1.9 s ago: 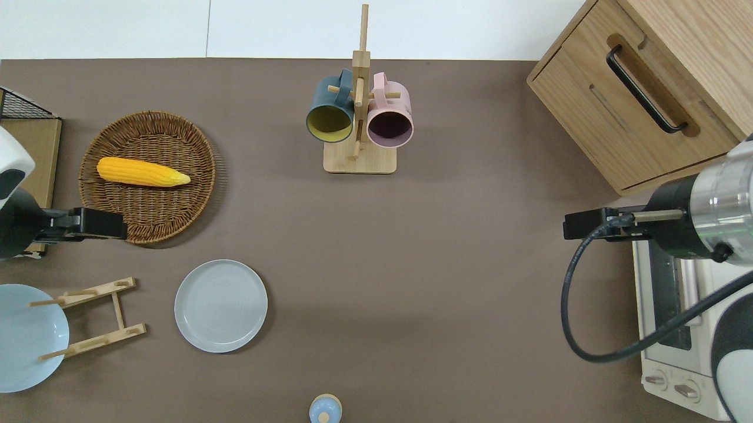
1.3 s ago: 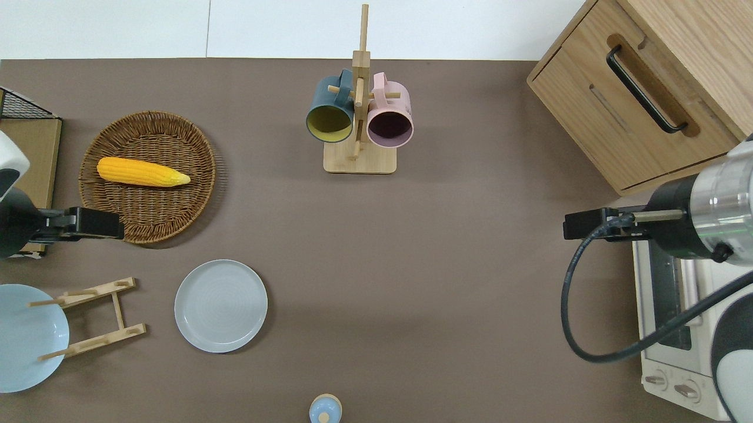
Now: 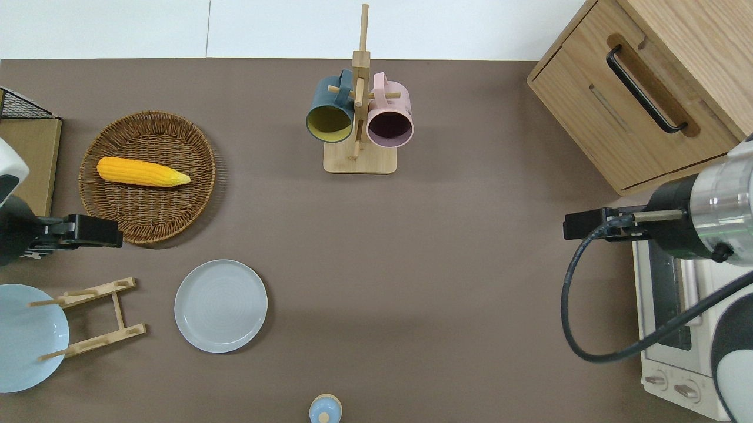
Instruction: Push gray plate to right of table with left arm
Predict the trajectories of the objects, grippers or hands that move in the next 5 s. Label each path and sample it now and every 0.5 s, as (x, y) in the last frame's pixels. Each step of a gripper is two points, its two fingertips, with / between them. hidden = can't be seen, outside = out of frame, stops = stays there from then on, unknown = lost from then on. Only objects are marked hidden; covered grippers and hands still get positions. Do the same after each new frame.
gray plate: (221, 305) (221, 305) (221, 305) (221, 305) (221, 305) (221, 305) (221, 305) (222, 305) (225, 306) (236, 309) (266, 312)
robot's left gripper: (119, 242)/(54, 248) (118, 252)/(53, 259) (133, 276)/(74, 285) (157, 292)/(106, 301) (163, 314)/(115, 323) (179, 322)/(136, 330) (195, 326)/(157, 333) (200, 323)/(172, 329) (190, 323)/(188, 323) (197, 322)/(195, 323) (226, 325)/(225, 325)

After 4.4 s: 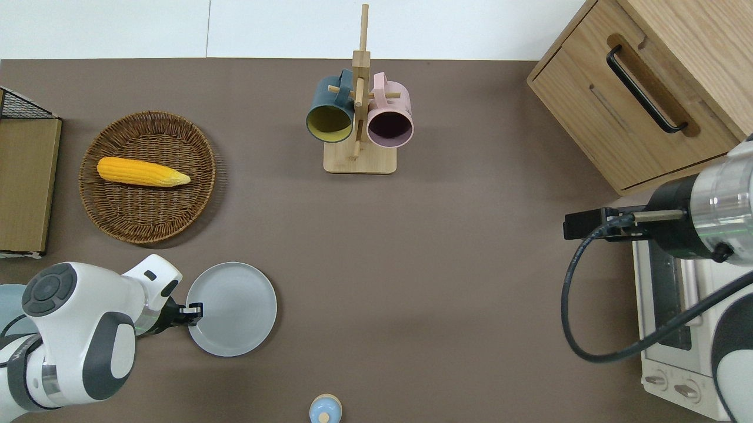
gray plate: (231, 309) (259, 311) (298, 313) (336, 315) (368, 313) (389, 309) (412, 308) (431, 307) (439, 307) (447, 308) (447, 308)
robot's left gripper: (194, 322)/(192, 323) (219, 324)/(217, 324) (256, 328)/(254, 328) (298, 333)/(297, 334) (332, 330)/(330, 331) (353, 327)/(351, 328) (379, 327)/(377, 327) (397, 327)/(396, 327) (408, 327)/(406, 327) (418, 323)/(401, 330) (418, 317)/(380, 328)

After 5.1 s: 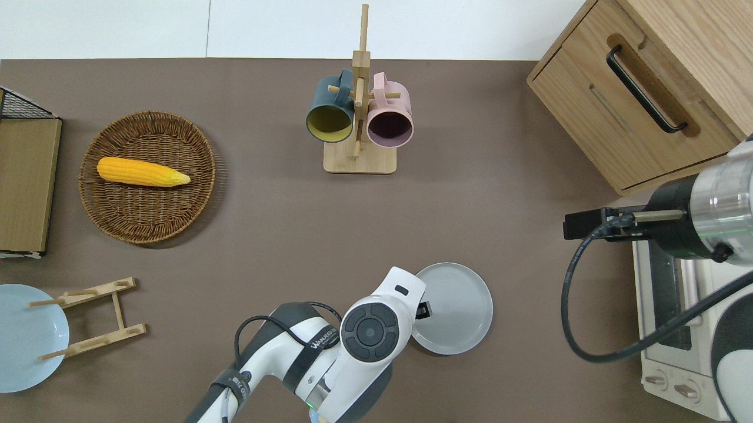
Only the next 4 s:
robot's left gripper: (414, 311)/(374, 323) (378, 284)/(336, 296) (320, 272)/(274, 281) (253, 252)/(205, 260) (207, 243)/(155, 251) (168, 235)/(113, 247) (147, 231)/(86, 244) (134, 230)/(70, 245) (133, 232)/(70, 246)

